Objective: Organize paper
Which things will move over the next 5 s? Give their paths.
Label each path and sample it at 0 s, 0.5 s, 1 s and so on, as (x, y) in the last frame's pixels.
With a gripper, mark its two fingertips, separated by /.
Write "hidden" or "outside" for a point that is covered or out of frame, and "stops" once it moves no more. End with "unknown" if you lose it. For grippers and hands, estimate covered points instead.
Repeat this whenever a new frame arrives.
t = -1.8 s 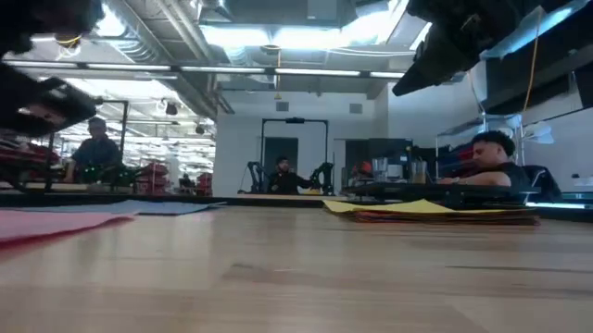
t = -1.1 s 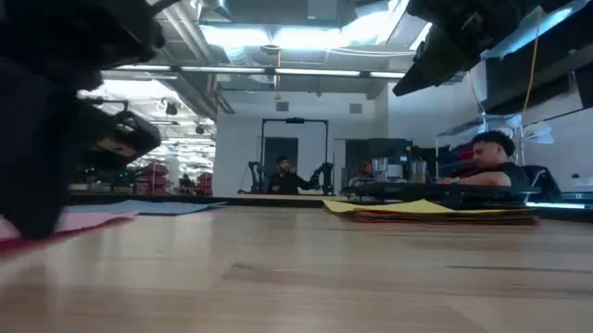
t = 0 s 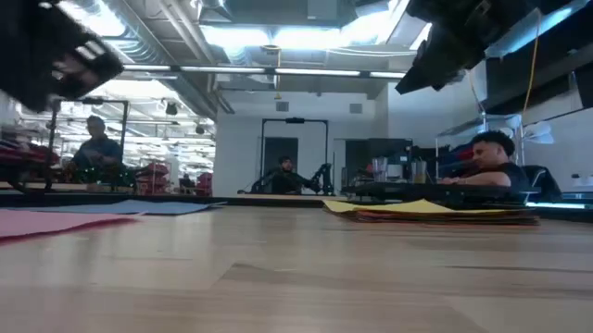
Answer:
yellow paper sheet: (417, 207) (417, 207) (417, 207) (421, 208) (431, 209) (469, 210) (479, 209) (485, 209) stops
stack of orange paper: (434, 216) (434, 216) (434, 216) (437, 216) (447, 216) (480, 216) (489, 216) (494, 216) stops
left gripper: (33, 112)/(41, 109) (184, 149)/(190, 143) (235, 110)/(237, 105) (266, 90)/(267, 85) (268, 99)/(269, 94) (269, 102)/(270, 96) stops
right gripper: (399, 93)/(397, 88) (375, 163)/(372, 159) (393, 188)/(389, 185) (408, 206)/(404, 203) (419, 213)/(414, 210) (453, 216)/(448, 214) (465, 216)/(460, 214) (471, 210)/(465, 207) (463, 198)/(458, 195) (455, 196)/(450, 192) (456, 202)/(451, 198)

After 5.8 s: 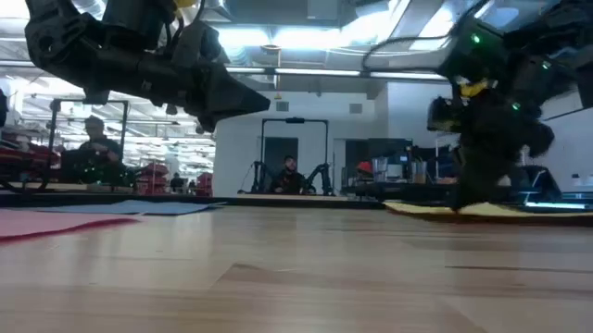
yellow paper sheet: (486, 210) (486, 210) (481, 210) (457, 212) (451, 212) (429, 213) (420, 213) (420, 213) (420, 213) (403, 213) (371, 214)
left gripper: (268, 107)/(269, 102) (268, 107)/(269, 102) (269, 107)/(270, 102) (268, 109)/(269, 103) (268, 113)/(268, 107) (271, 118)/(272, 113) (275, 129)/(277, 123) (315, 148)/(317, 142) (351, 186)/(355, 181) (333, 207)/(338, 204) (298, 217)/(302, 214)
right gripper: (457, 212)/(451, 208) (433, 188)/(427, 185) (427, 208)/(421, 205) (399, 216)/(394, 212) (391, 203)/(386, 199) (348, 197)/(343, 193) (347, 146)/(342, 143) (380, 108)/(376, 104) (392, 103)/(389, 99) (398, 107)/(394, 103) (402, 111)/(398, 107)

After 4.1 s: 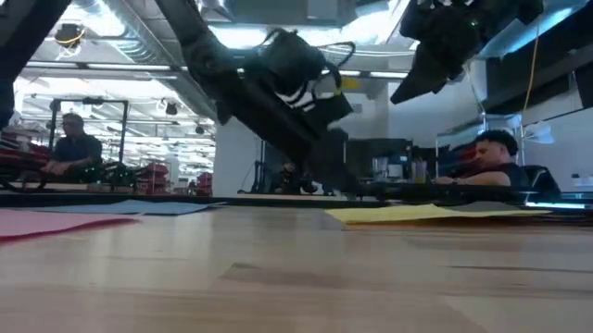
yellow paper sheet: (420, 213) (399, 213) (361, 214) (318, 215) (293, 215) (286, 215) (284, 214) stops
left gripper: (358, 194)/(361, 190) (327, 211)/(332, 207) (289, 217)/(294, 214) (246, 216)/(251, 213) (234, 205)/(238, 202) (269, 196)/(273, 191) (283, 203)/(288, 198) (275, 210)/(280, 206) (285, 191)/(290, 187) (295, 172)/(299, 168) (303, 187)/(307, 183)
right gripper: (394, 104)/(390, 99) (398, 108)/(395, 104) (403, 111)/(399, 108) (407, 114)/(403, 110) (408, 115)/(404, 111) (405, 112)/(401, 109) (404, 112)/(400, 108) (409, 120)/(405, 116) (432, 154)/(426, 149) (455, 187)/(447, 183) (477, 211)/(464, 203)

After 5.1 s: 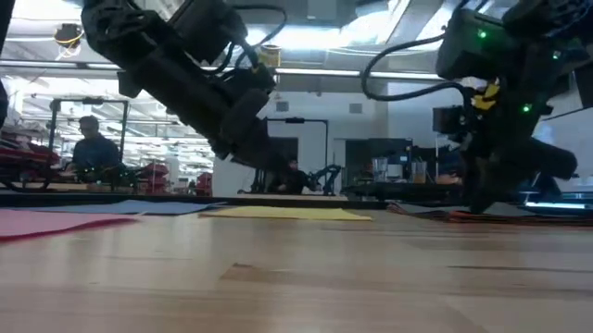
dark gray paper sheet: (487, 209) (489, 211) (489, 210) (475, 194) (458, 173) (430, 160) (395, 160) (361, 143) (310, 243) (292, 248) (292, 248)
left gripper: (303, 188)/(307, 183) (303, 188)/(307, 183) (303, 188)/(307, 183) (301, 163)/(305, 158) (299, 131)/(303, 127) (299, 126)/(304, 121) (298, 124)/(304, 119) (292, 111)/(297, 106) (272, 93)/(276, 85) (223, 162)/(229, 154) (228, 179)/(234, 171)
right gripper: (475, 214)/(463, 204) (469, 220)/(461, 212) (467, 218)/(461, 213) (459, 173)/(454, 169) (450, 118)/(445, 114) (424, 82)/(417, 75) (370, 77)/(362, 70) (345, 36)/(331, 31) (369, 102)/(329, 74) (431, 90)/(357, 94) (468, 228)/(442, 223)

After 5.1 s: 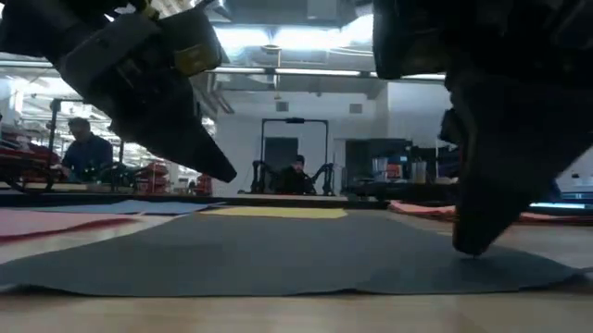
dark gray paper sheet: (292, 248) (292, 251) (290, 255) (288, 259) (286, 260) (279, 266) (273, 268) (268, 271) stops
left gripper: (229, 182)/(235, 174) (231, 178)/(237, 169) (230, 179)/(236, 170) (235, 171)/(242, 162) (235, 172)/(242, 164) (235, 172)/(241, 164) (233, 172)/(240, 163) (231, 171)/(238, 163) (231, 171)/(237, 163) (243, 171)/(249, 163) (256, 170)/(262, 164)
right gripper: (475, 255)/(460, 249) (500, 261)/(478, 253) (528, 316)/(500, 307) (564, 164)/(542, 155) (482, 272)/(462, 263) (461, 292)/(440, 283) (435, 252)/(416, 244) (408, 212)/(392, 205) (455, 109)/(447, 105) (466, 145)/(458, 140) (476, 185)/(468, 179)

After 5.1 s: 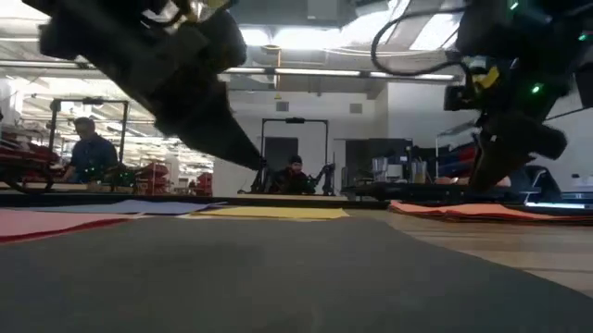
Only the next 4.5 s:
left gripper: (258, 170)/(264, 164) (278, 175)/(283, 168) (278, 175)/(283, 168) (278, 176)/(283, 169) (278, 176)/(283, 170) (278, 177)/(283, 170) (279, 176)/(283, 169) (281, 176)/(285, 169) (280, 179)/(284, 173) (279, 182)/(284, 177)
right gripper: (478, 192)/(470, 187) (454, 201)/(448, 194) (463, 221)/(456, 214) (461, 220)/(457, 216) (519, 182)/(513, 178) (565, 151)/(559, 147) outside (588, 176)/(587, 169) (562, 198)/(555, 194) (535, 221)/(524, 218)

